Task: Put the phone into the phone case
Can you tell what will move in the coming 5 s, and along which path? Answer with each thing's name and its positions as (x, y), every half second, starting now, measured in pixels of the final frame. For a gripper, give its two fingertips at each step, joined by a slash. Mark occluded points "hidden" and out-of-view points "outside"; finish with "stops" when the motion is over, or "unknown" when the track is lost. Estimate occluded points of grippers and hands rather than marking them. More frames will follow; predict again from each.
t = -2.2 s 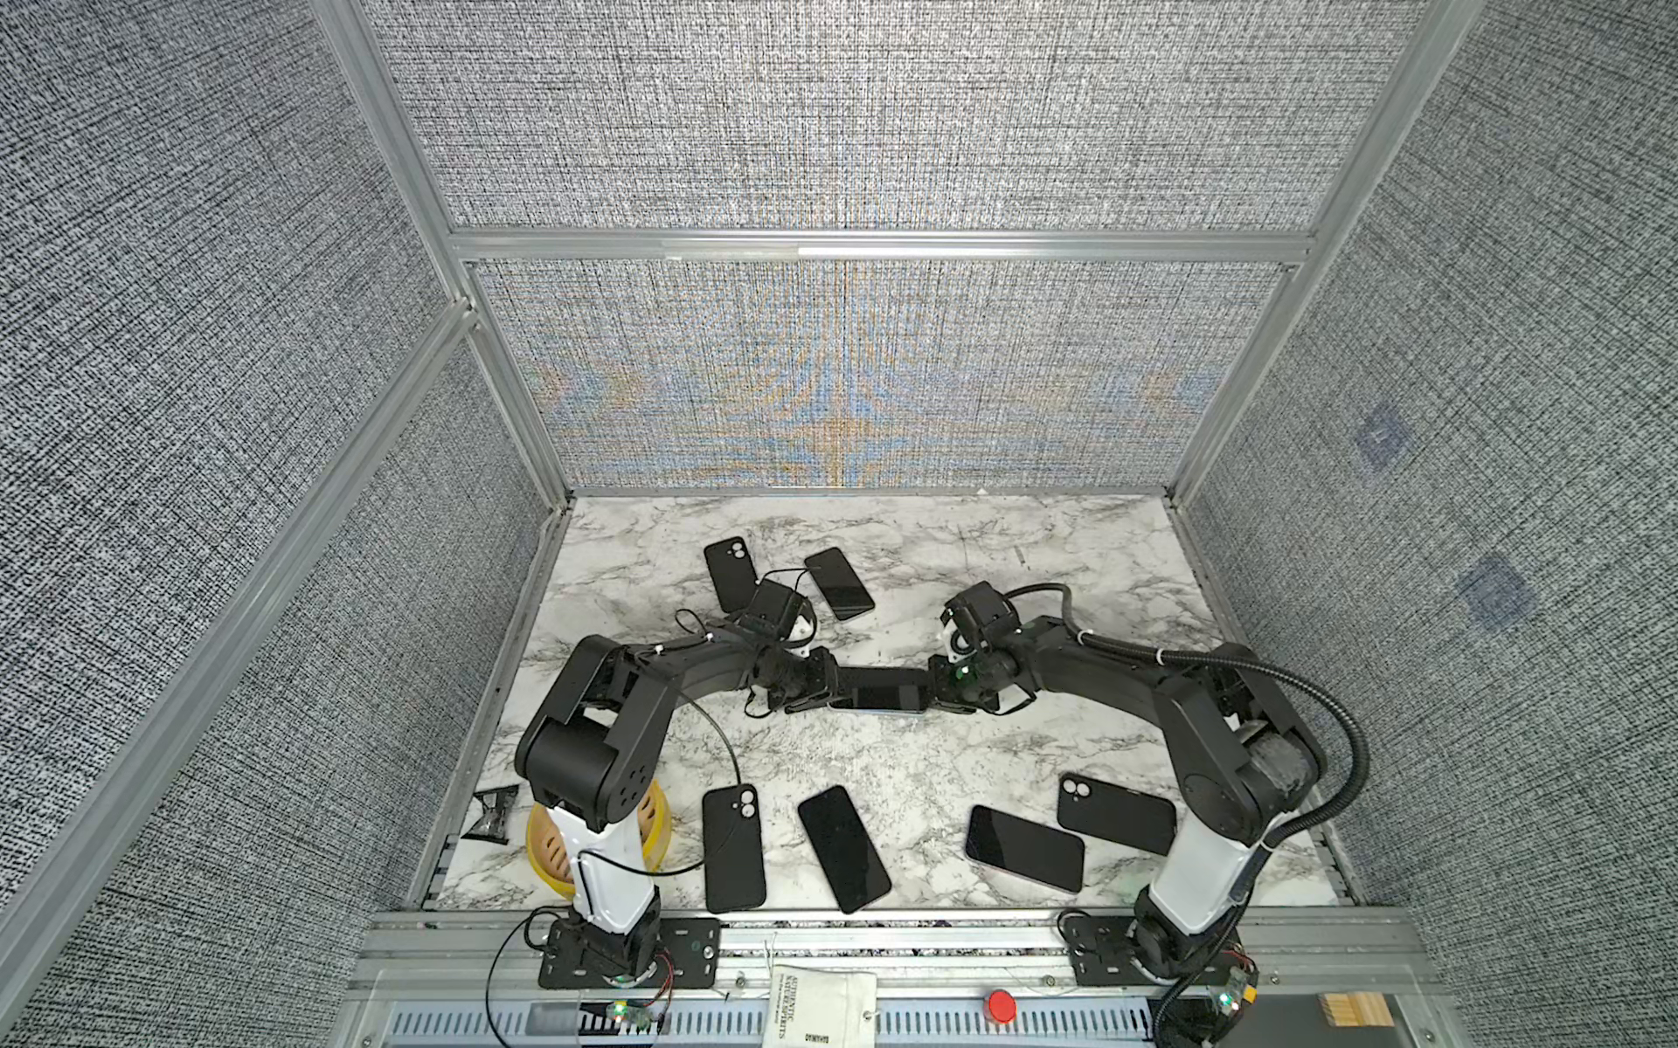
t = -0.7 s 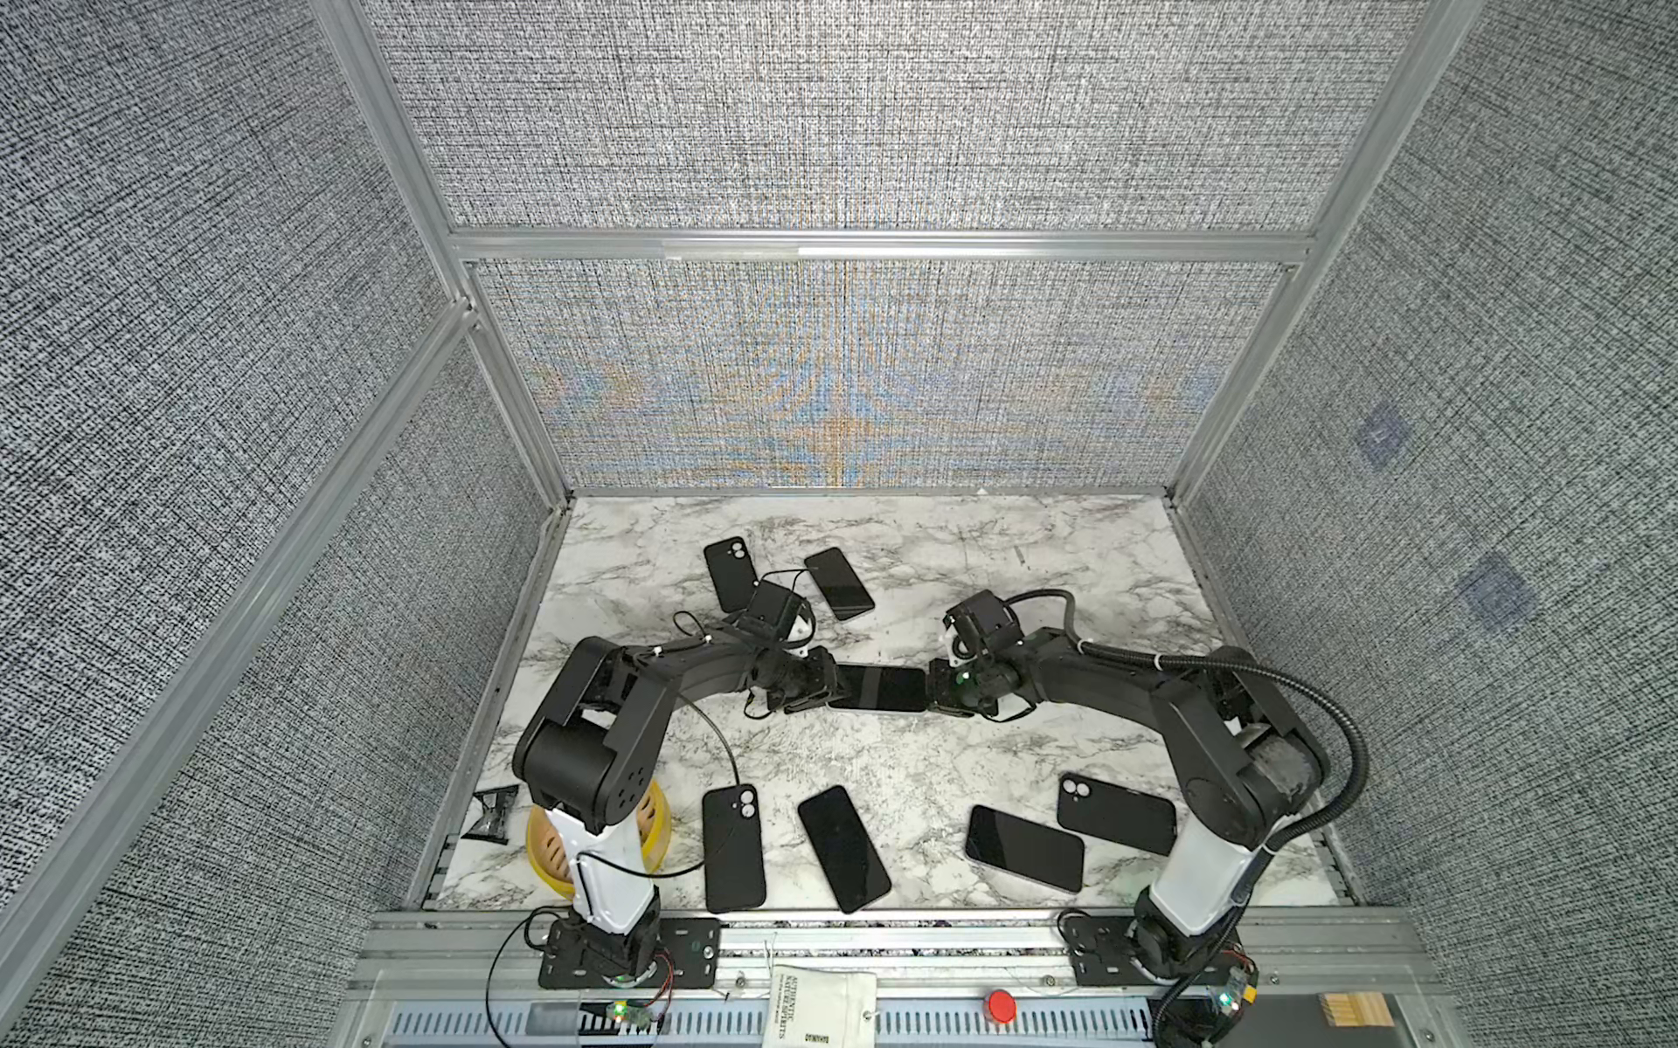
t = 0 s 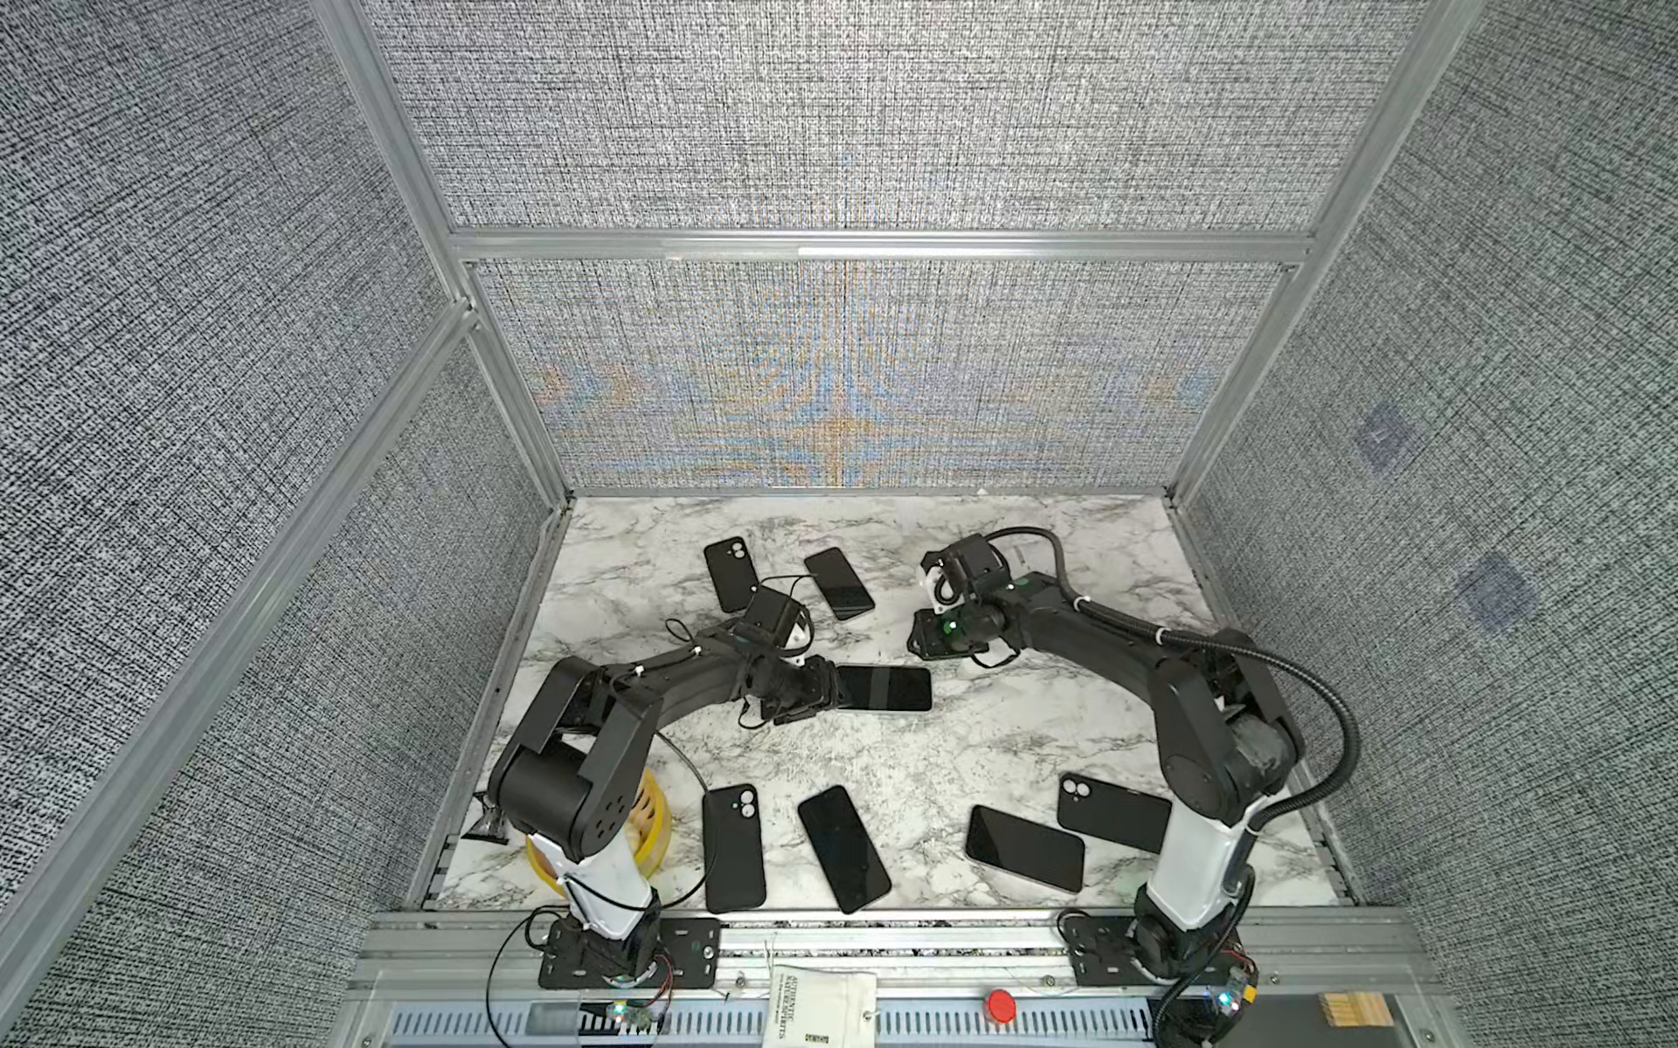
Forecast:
robot's left gripper: (817, 710)/(849, 700) (842, 718)/(873, 709) (860, 694)/(890, 685) (864, 687)/(893, 678) (862, 716)/(889, 705) (873, 721)/(900, 710) (864, 730)/(892, 719) (872, 719)/(897, 709) stops
robot's right gripper: (910, 646)/(926, 645) (898, 664)/(920, 661) (912, 700)/(931, 698) (902, 728)/(916, 727) (916, 714)/(932, 716) (922, 707)/(937, 709) (927, 702)/(942, 704) (924, 710)/(938, 711) stops

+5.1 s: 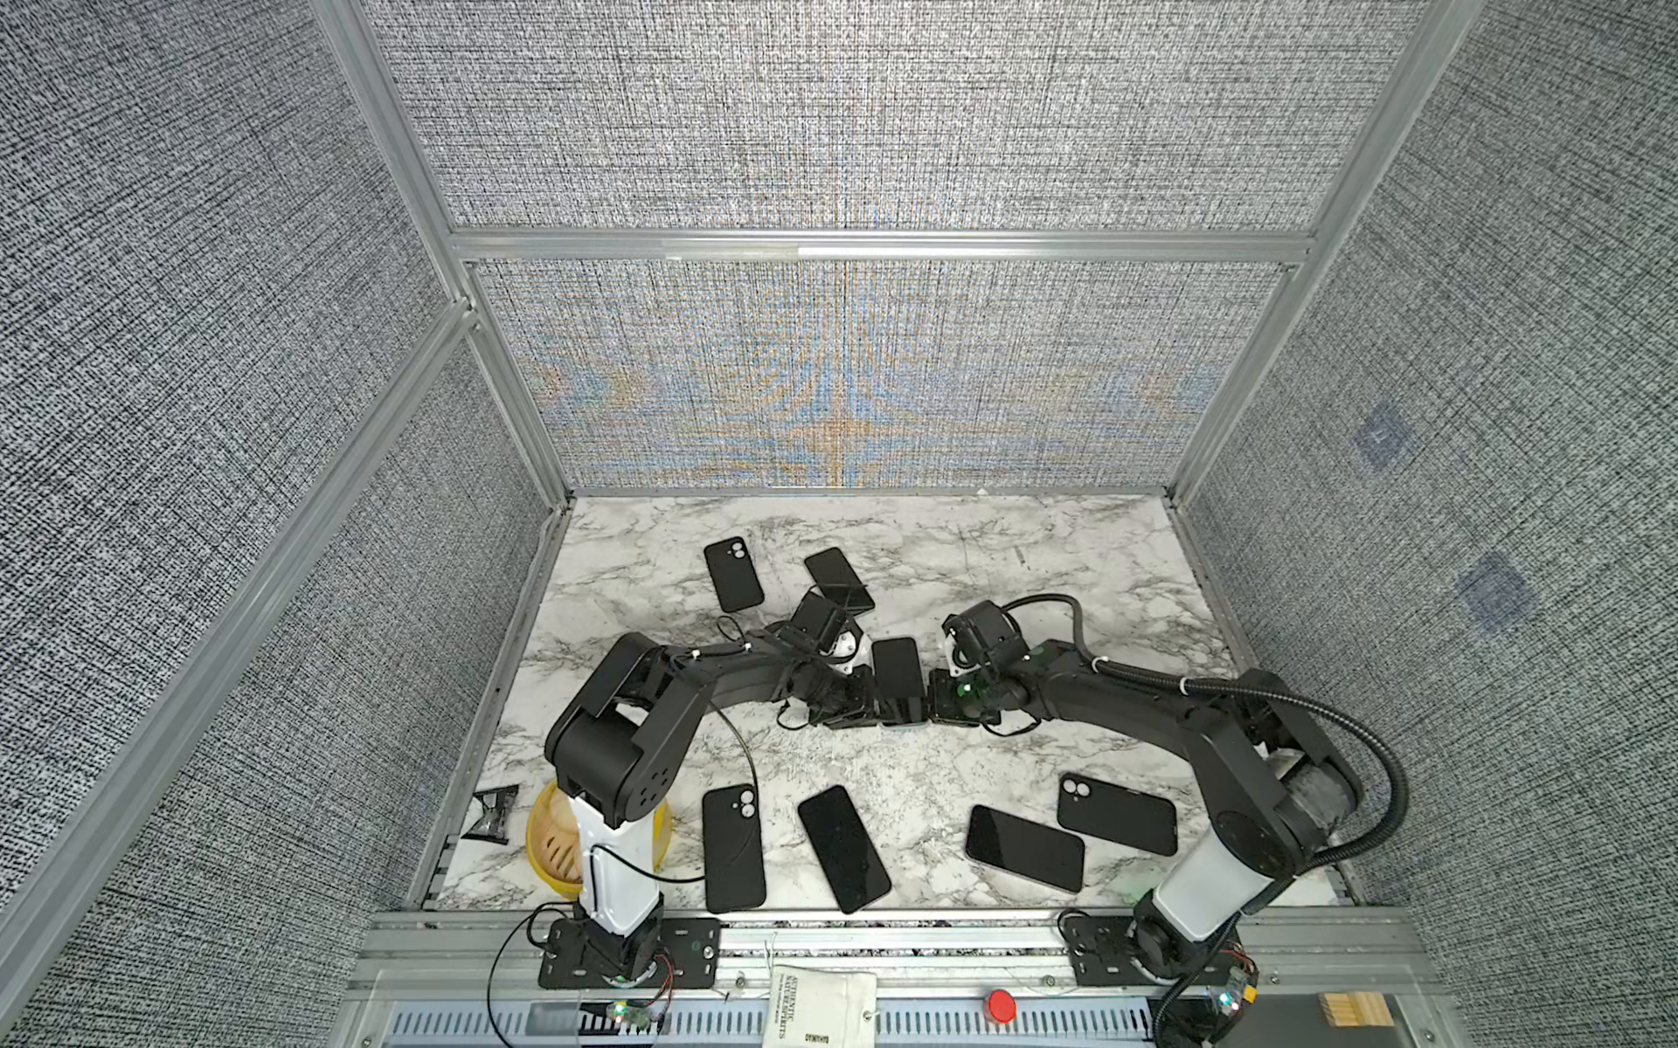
black phone in case: (899, 681) (899, 681) (899, 681) (899, 681) (899, 681) (899, 681) (899, 681) (899, 681) (909, 674) (944, 626) (986, 562)
robot's left gripper: (878, 721)/(893, 716) (878, 723)/(892, 719) (879, 724)/(890, 721) (855, 704)/(881, 696) (792, 706)/(837, 688) (779, 715)/(831, 693) (781, 716)/(832, 695) (782, 717)/(833, 695) (785, 716)/(835, 693) (799, 687)/(847, 664) (812, 659)/(859, 636)
robot's right gripper: (922, 711)/(930, 711) (923, 713)/(928, 714) (925, 716)/(926, 716) (913, 694)/(935, 695) (876, 675)/(925, 670) (872, 678)/(922, 673) (877, 676)/(927, 672) (874, 683)/(924, 678) (882, 679)/(924, 676) (938, 603)/(980, 602) (965, 560)/(1004, 558)

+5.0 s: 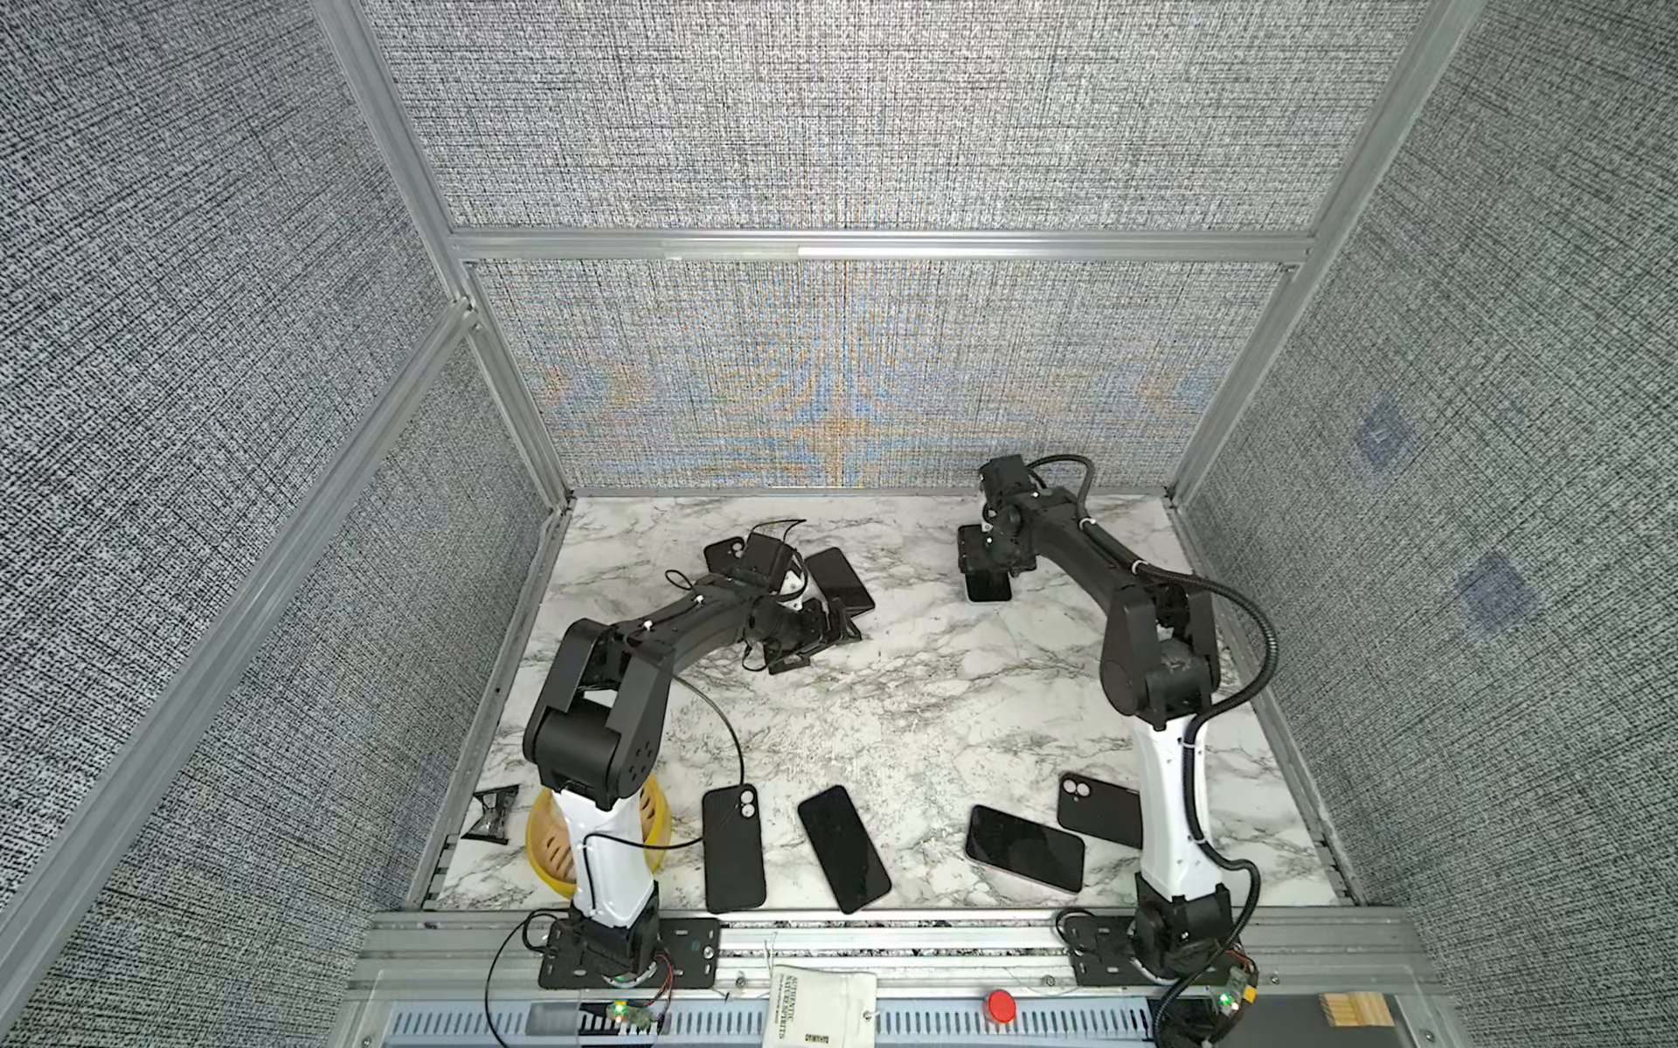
robot's left gripper: (811, 659)/(858, 637) (813, 661)/(860, 637) (813, 662)/(860, 639) (812, 664)/(859, 641) (811, 664)/(858, 641) (807, 658)/(854, 635) (793, 665)/(843, 642) (754, 687)/(803, 659) stops
robot's right gripper: (964, 561)/(1004, 560) (967, 555)/(1005, 554) (968, 551)/(1006, 550) (967, 554)/(1003, 552) (963, 555)/(1003, 553) (965, 552)/(1009, 549) (946, 557)/(992, 549) (864, 592)/(905, 572) (835, 601)/(874, 581) stops

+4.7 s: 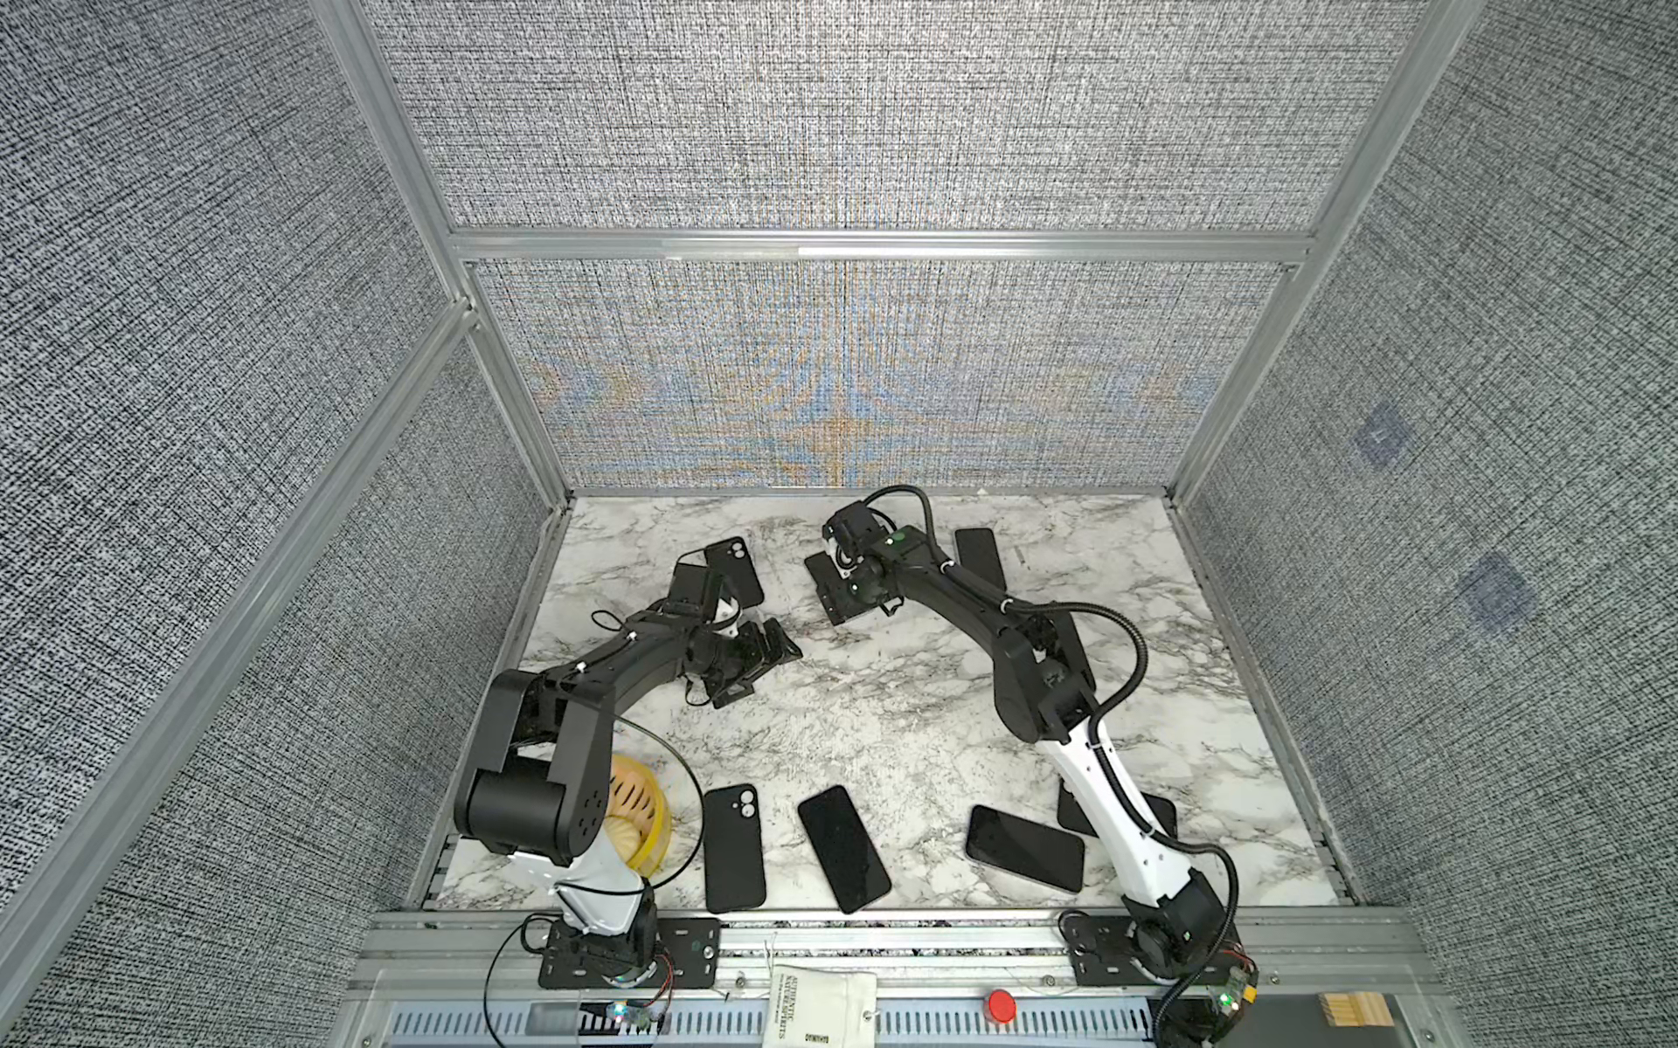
black phone: (839, 584) (842, 587) (849, 602) (856, 621) (854, 636) (852, 642) (852, 645) (855, 645) (858, 626) (864, 596) (867, 583)
robot's left gripper: (755, 687)/(799, 654) (756, 689)/(800, 656) (767, 674)/(808, 641) (782, 657)/(815, 623) (809, 643)/(831, 614) (820, 630)/(832, 613) (826, 624)/(831, 617) (830, 620)/(832, 617) (830, 604)/(832, 601) (835, 569)/(836, 566) (838, 560)/(838, 557)
robot's right gripper: (831, 609)/(871, 590) (834, 608)/(869, 592) (845, 622)/(880, 606) (856, 643)/(891, 628) (850, 657)/(884, 646) (849, 665)/(883, 653) (845, 665)/(878, 653) (846, 665)/(883, 650) (867, 641)/(909, 628) (908, 619)/(929, 639) (893, 588)/(896, 606)

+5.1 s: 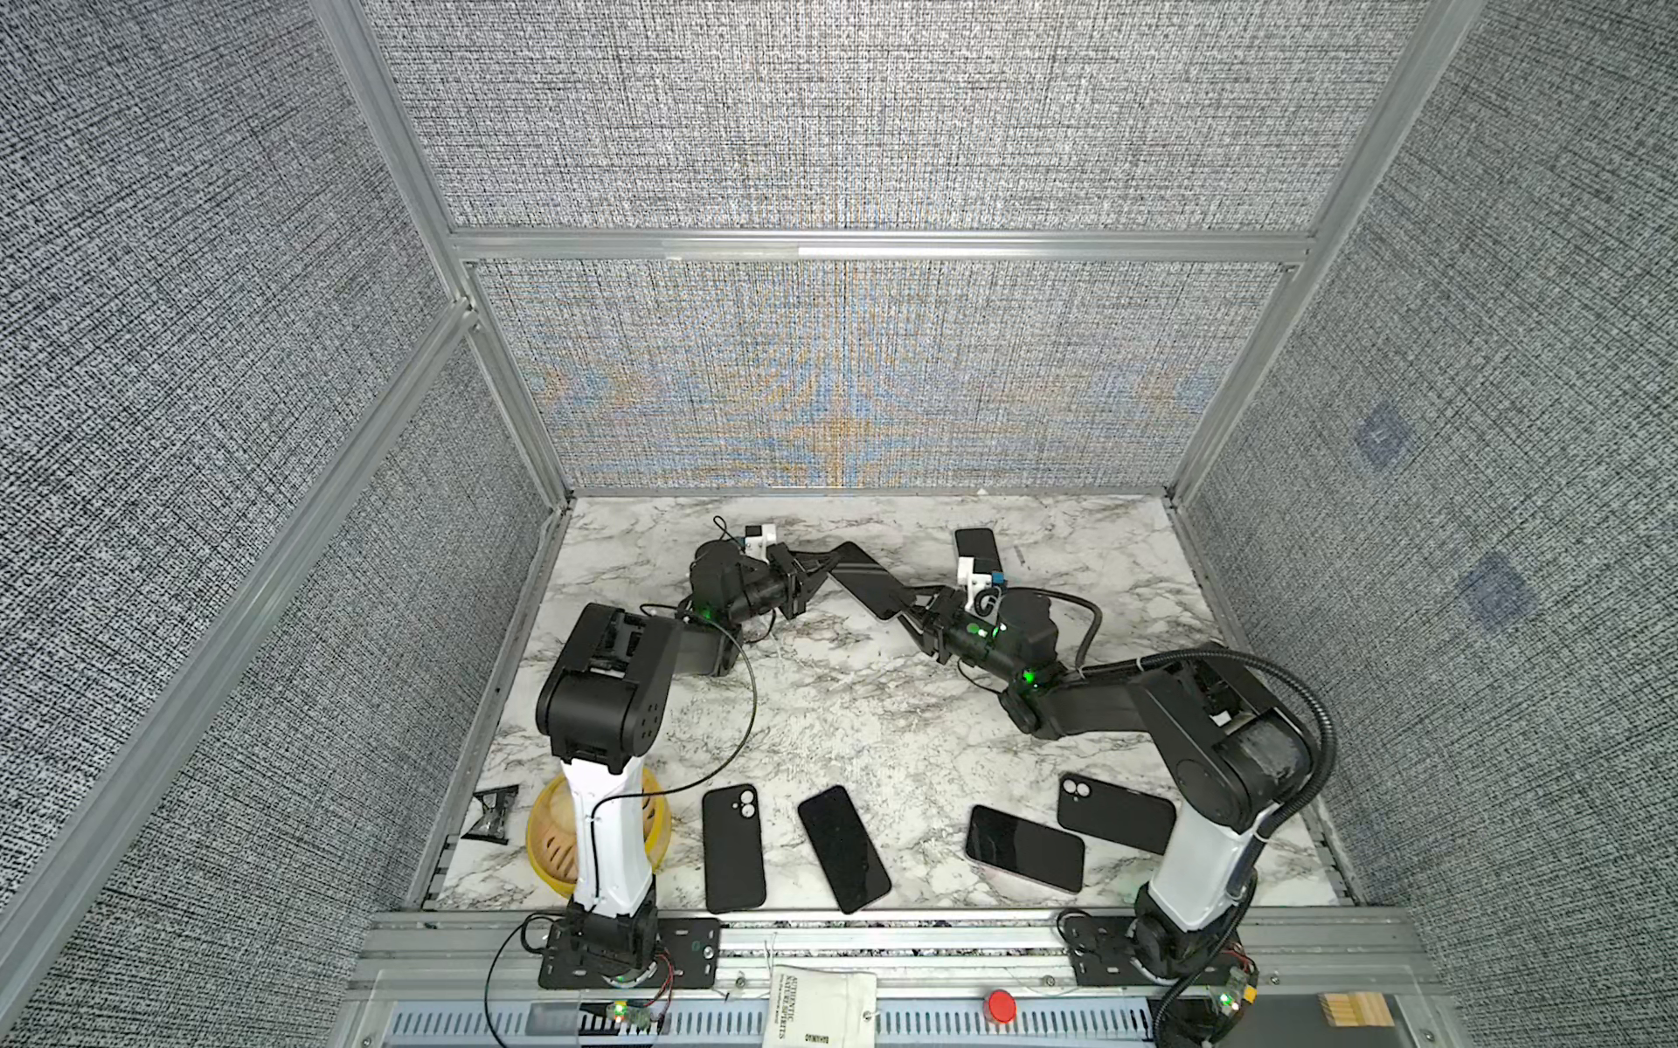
black phone: (868, 582) (870, 579) (876, 581) (883, 585) (870, 598) (863, 615) (854, 628) (857, 631) (870, 629) (879, 632) (883, 636)
black phone case: hidden hidden hidden (734, 574) (734, 574) (734, 574) (737, 578) (754, 591) (783, 609) (798, 615) (810, 621)
robot's left gripper: (837, 560)/(838, 556) (837, 560)/(837, 557) (835, 568)/(838, 549) (792, 550)/(818, 523) (735, 528)/(774, 511) (712, 532)/(748, 517) (711, 538)/(745, 521) (722, 563)/(750, 546) (742, 594)/(765, 584) (755, 599)/(772, 595) (765, 608)/(773, 607)
robot's right gripper: (892, 588)/(894, 603) (891, 594)/(892, 599) (892, 595)/(893, 597) (904, 598)/(905, 600) (895, 608)/(896, 610) (887, 625)/(888, 626) (879, 635)/(880, 637) (879, 635)/(881, 637) (895, 634)/(897, 635) (905, 639)/(907, 641) (910, 638)/(912, 639)

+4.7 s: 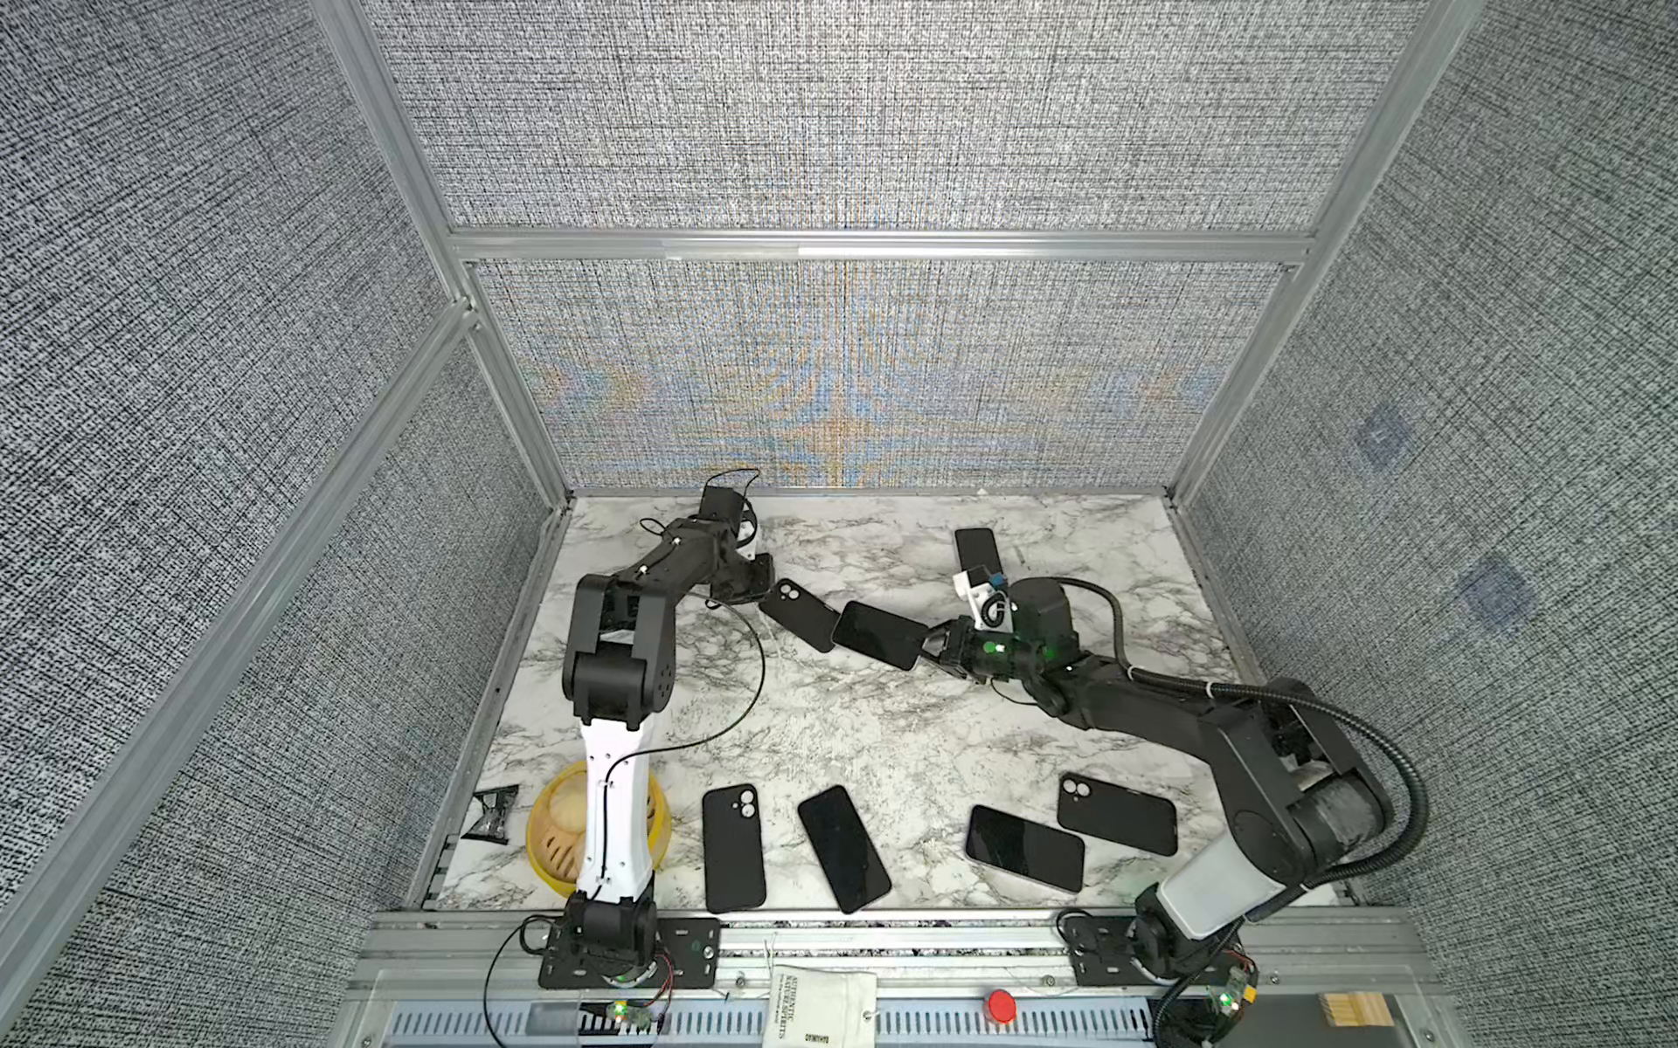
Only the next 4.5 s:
black phone: (881, 634) (883, 637) (884, 639) (877, 634) (882, 634) (885, 643) (878, 650) (866, 651) (851, 657) (847, 662)
black phone case: (802, 616) (815, 623) (826, 631) (827, 633) (830, 639) (831, 659) (836, 671) stops
robot's left gripper: (761, 596)/(773, 594) (767, 617)/(776, 616) (776, 625)/(790, 622) (778, 616)/(797, 613) (787, 625)/(791, 625) (785, 649)/(787, 649) (788, 670)/(798, 668) (788, 646)/(808, 639) (783, 656)/(810, 642) (785, 667)/(812, 652)

